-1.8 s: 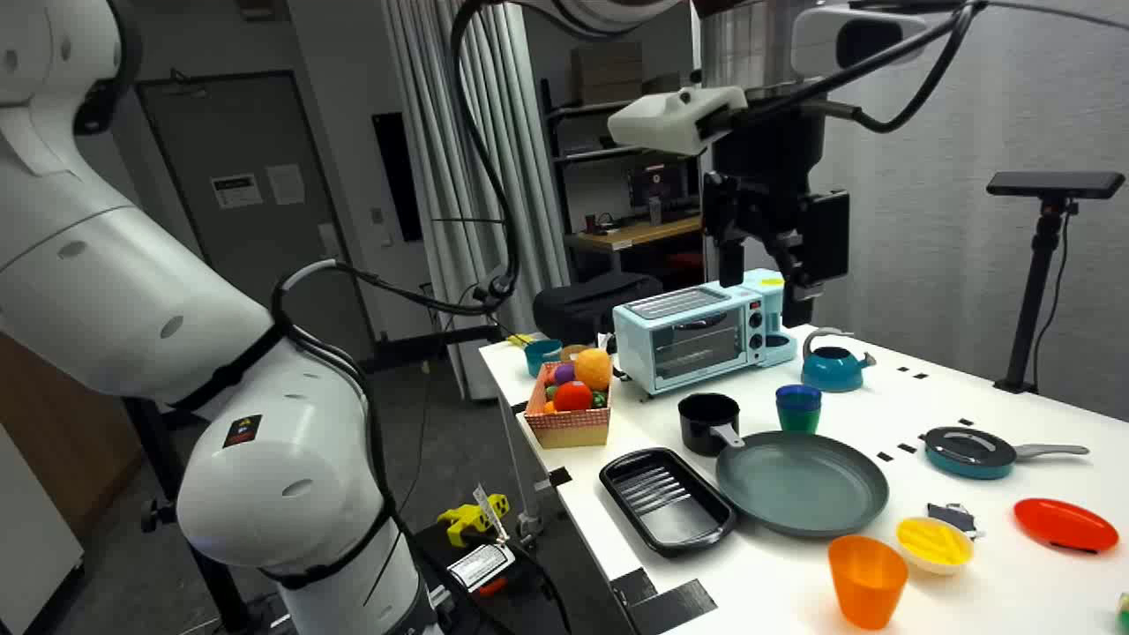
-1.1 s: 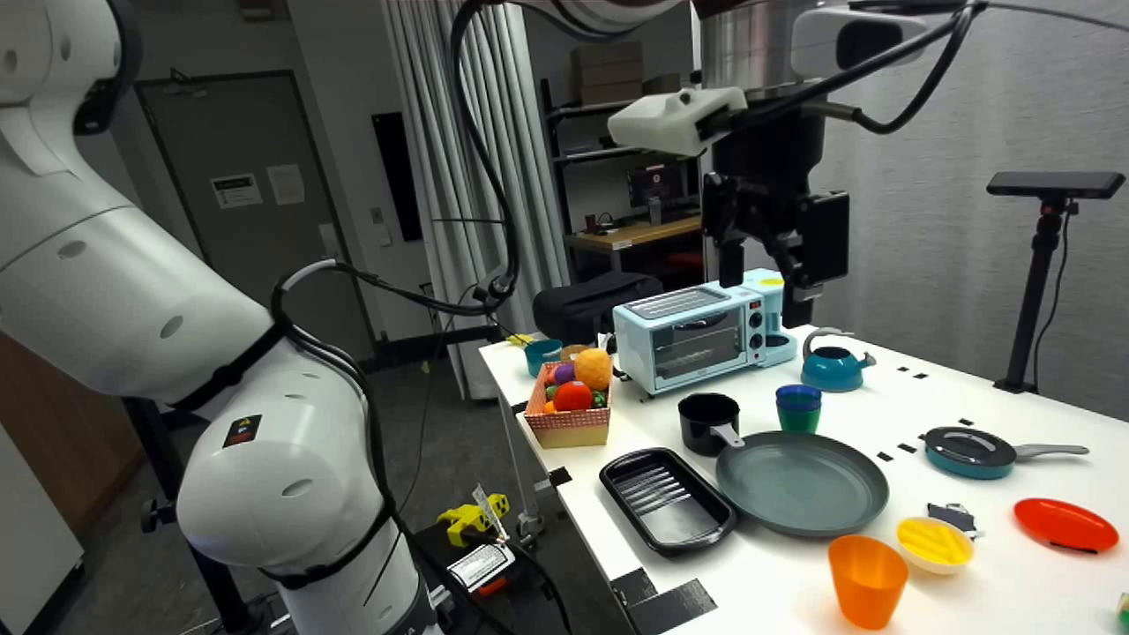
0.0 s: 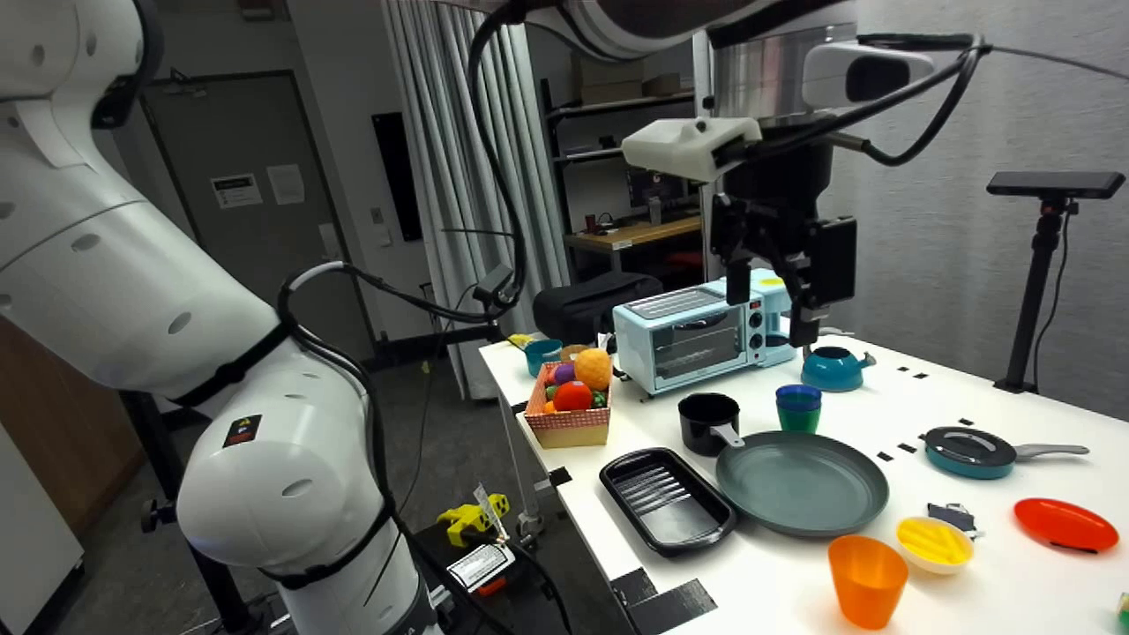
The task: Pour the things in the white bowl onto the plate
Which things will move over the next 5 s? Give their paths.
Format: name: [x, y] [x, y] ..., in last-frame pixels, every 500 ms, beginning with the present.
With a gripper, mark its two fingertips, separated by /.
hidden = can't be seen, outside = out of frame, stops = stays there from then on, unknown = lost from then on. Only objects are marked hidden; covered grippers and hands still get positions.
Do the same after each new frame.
gripper: [800, 342]/[740, 304] [868, 393]/[801, 352] [924, 435]/[856, 393] [943, 432]/[875, 392] [943, 436]/[875, 395] [970, 484]/[904, 437] [1004, 525]/[939, 476] [1027, 546]/[957, 499] [1074, 560]/[987, 513] [1066, 566]/[980, 519] [985, 597]/[907, 547]

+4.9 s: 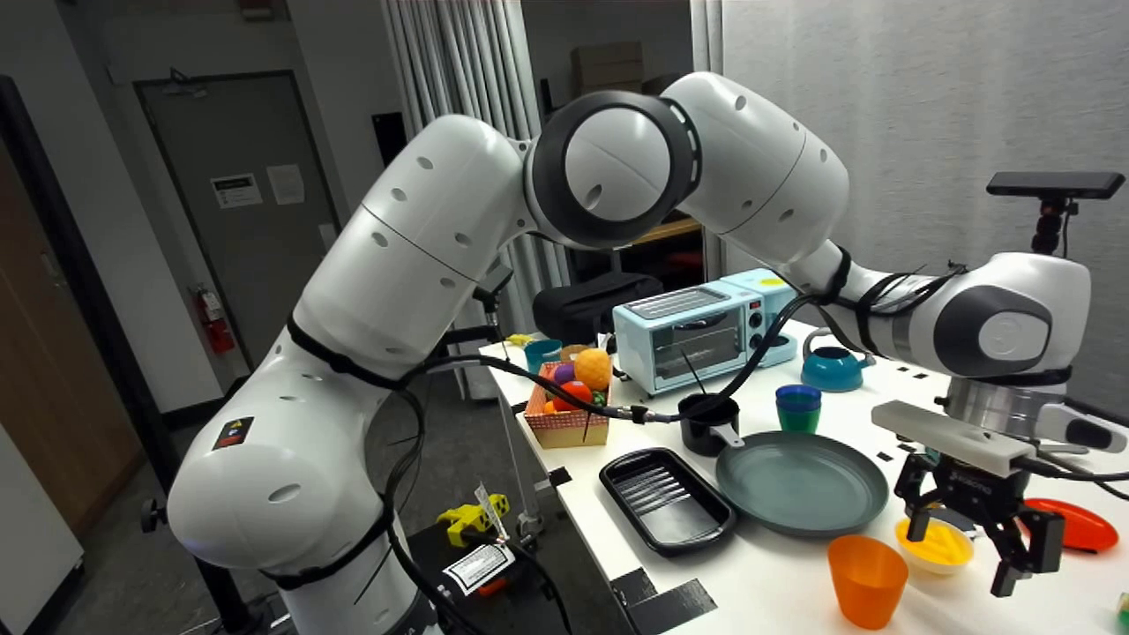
gripper: [997, 591]/[918, 541] [985, 596]/[905, 546] [996, 600]/[915, 551] [996, 603]/[914, 553] [998, 600]/[917, 550] [1034, 591]/[946, 543] [1020, 622]/[935, 569] [1013, 615]/[930, 564] [992, 604]/[922, 561] [967, 585]/[944, 571] [960, 567]/[957, 565]

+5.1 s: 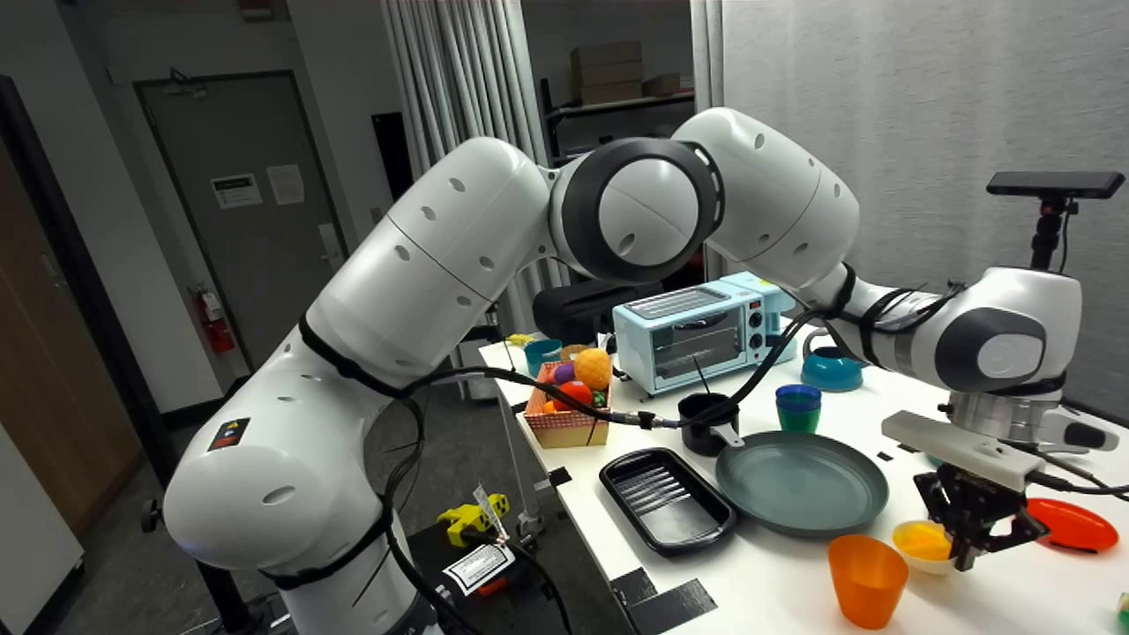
white bowl: [928, 549] [915, 539] [905, 501] [894, 398] [840, 446] [793, 468] [796, 453] [822, 457] [840, 437] [827, 428] [789, 452]
yellow toy fry: [917, 542] [904, 532] [894, 494] [884, 391] [830, 439] [783, 462] [785, 450] [810, 455] [829, 436] [817, 427] [779, 451]
yellow toy fry: [926, 538] [913, 528] [903, 490] [892, 388] [839, 435] [792, 459] [794, 446] [819, 451] [837, 432] [824, 423] [787, 447]
yellow toy fry: [937, 545] [924, 535] [914, 497] [903, 395] [849, 442] [801, 466] [803, 453] [828, 457] [846, 438] [832, 429] [795, 454]
yellow toy fry: [924, 550] [911, 541] [901, 503] [891, 400] [837, 448] [788, 471] [790, 459] [816, 462] [834, 444] [822, 436] [784, 459]
yellow toy fry: [935, 552] [922, 543] [912, 506] [901, 404] [847, 451] [799, 476] [799, 462] [824, 466] [843, 447] [831, 439] [793, 464]
yellow toy fry: [928, 545] [915, 535] [905, 497] [894, 395] [840, 442] [792, 466] [794, 453] [819, 457] [838, 438] [825, 430] [788, 454]
gripper: [960, 567]/[957, 565] [946, 560]/[943, 559] [936, 518]/[934, 517] [930, 408]/[927, 407] [871, 463]/[868, 461] [820, 486]/[818, 485] [821, 469]/[819, 468] [844, 477]/[841, 476] [875, 449]/[872, 449] [860, 429]/[857, 428] [814, 466]/[812, 465]

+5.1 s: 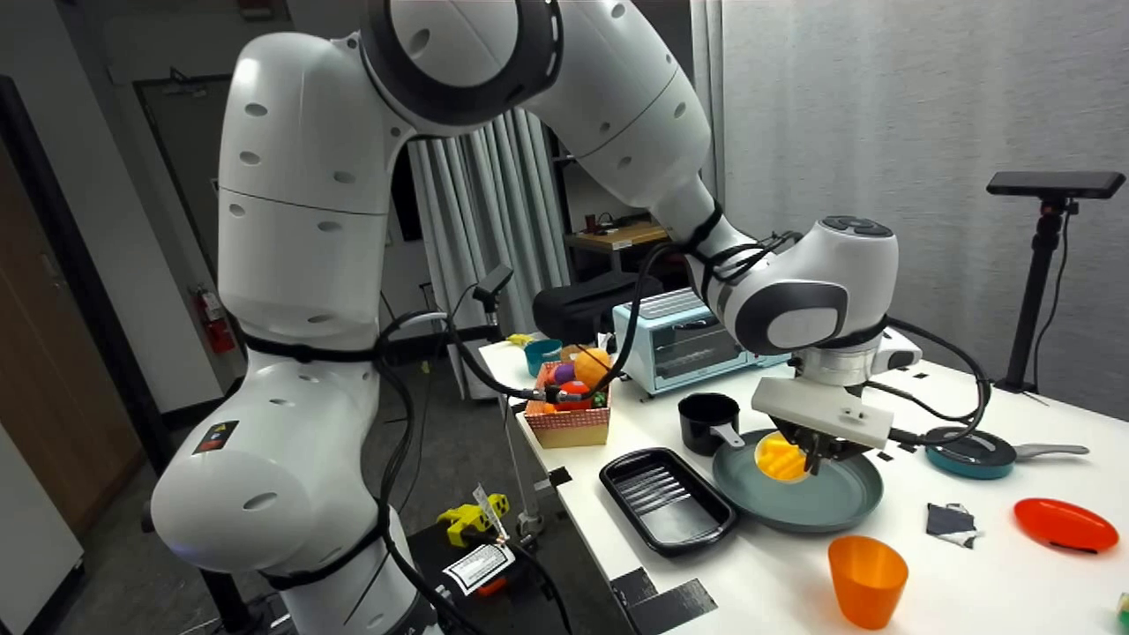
white bowl: [783, 457] [802, 460] [838, 434] [878, 430] [873, 442] [868, 421] [861, 416] [854, 412] [847, 406] [832, 391] [824, 369]
yellow toy fry: [773, 455] [789, 459] [827, 436] [867, 432] [860, 443] [855, 423] [849, 418] [843, 412] [836, 406] [821, 392] [803, 384]
yellow toy fry: [781, 452] [798, 455] [834, 432] [875, 428] [869, 440] [864, 419] [857, 414] [851, 409] [843, 402] [828, 389] [811, 379]
yellow toy fry: [788, 459] [807, 462] [843, 437] [883, 433] [878, 445] [871, 425] [865, 419] [859, 414] [852, 407] [837, 394] [826, 376]
yellow toy fry: [778, 464] [795, 468] [833, 443] [873, 439] [867, 450] [860, 430] [854, 425] [848, 419] [841, 413] [826, 400] [818, 380]
yellow toy fry: [787, 469] [803, 471] [841, 446] [882, 442] [876, 454] [869, 434] [863, 428] [857, 423] [850, 416] [835, 403] [827, 382]
yellow toy fry: [781, 459] [798, 462] [836, 437] [876, 433] [871, 445] [864, 425] [858, 419] [852, 414] [845, 407] [830, 394] [821, 376]
gripper: [813, 469]/[810, 468] [825, 479]/[823, 477] [865, 445]/[862, 444] [908, 433]/[906, 433] [901, 451]/[898, 451] [895, 429]/[892, 428] [877, 413]/[875, 413] [876, 415]/[874, 414] [875, 414]/[872, 413] [857, 396]/[855, 396] [871, 373]/[869, 373]

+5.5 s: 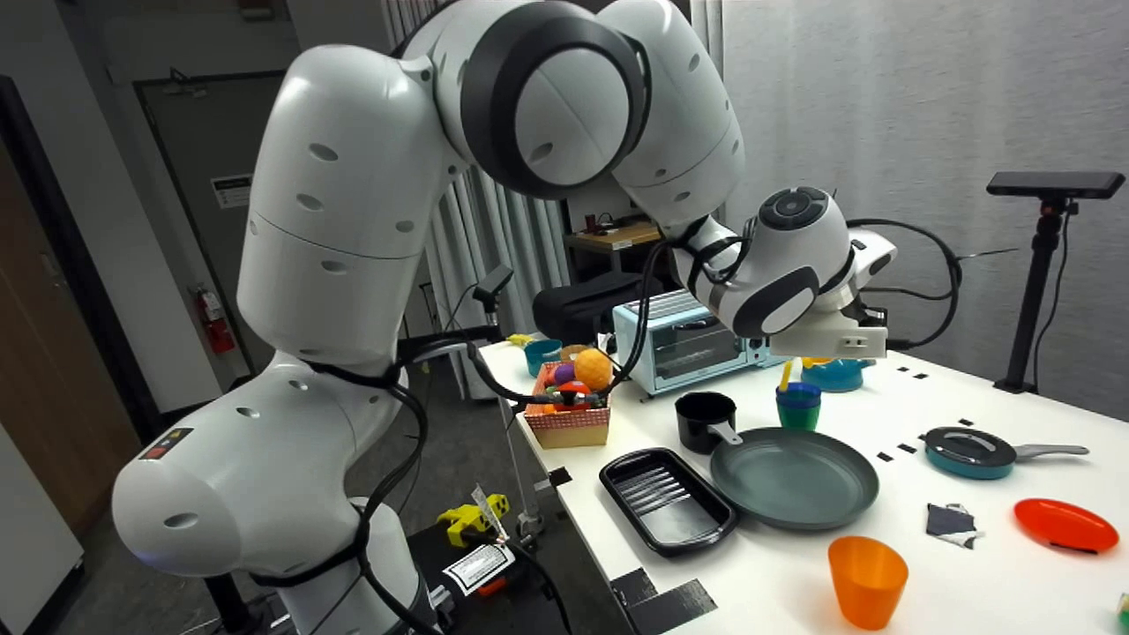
white bowl: [817, 347] hidden hidden hidden hidden hidden hidden [905, 314] [926, 372] [928, 430] [930, 489]
yellow toy fry: [785, 376] [769, 413] [753, 451] [746, 466] stops
yellow toy fry: [796, 370] [793, 404] [790, 438] [788, 452] stops
yellow toy fry: [817, 358] [815, 390] [812, 423] [815, 469] [821, 510] stops
yellow toy fry: [810, 362] hidden hidden hidden [744, 496] stops
yellow toy fry: [820, 362] hidden hidden hidden [774, 492] stops
yellow toy fry: [813, 358] hidden hidden hidden [764, 455] stops
gripper: [846, 342]/[843, 342] [846, 323]/[843, 323] [855, 315]/[852, 315] [845, 306]/[843, 307] [842, 301]/[840, 302] [883, 298]/[881, 298] [906, 287]/[904, 286] [933, 317]/[931, 317] [957, 379]/[955, 378] [976, 455]/[973, 453] [959, 502]/[957, 501]

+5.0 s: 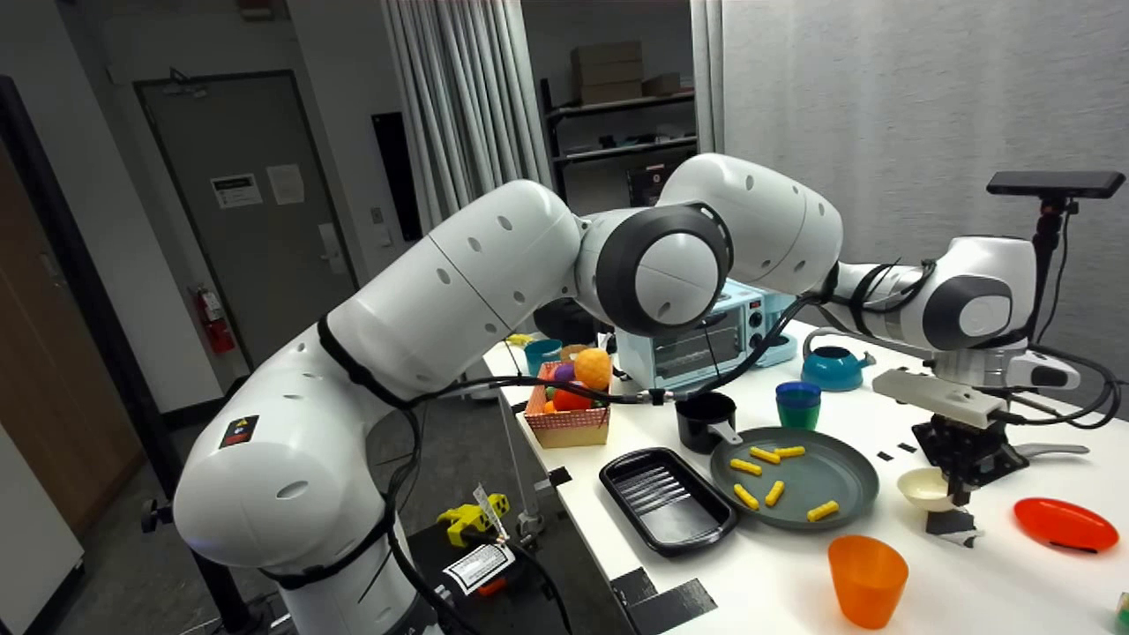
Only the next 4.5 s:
gripper: [959, 502]/[957, 501] [964, 514]/[959, 511] [1000, 527]/[955, 505] [997, 462]/[932, 434] [958, 372]/[897, 351] [915, 341]/[855, 323] [914, 360]/[849, 340] [882, 377]/[814, 353] [847, 380]/[782, 355] [834, 385]/[772, 359]

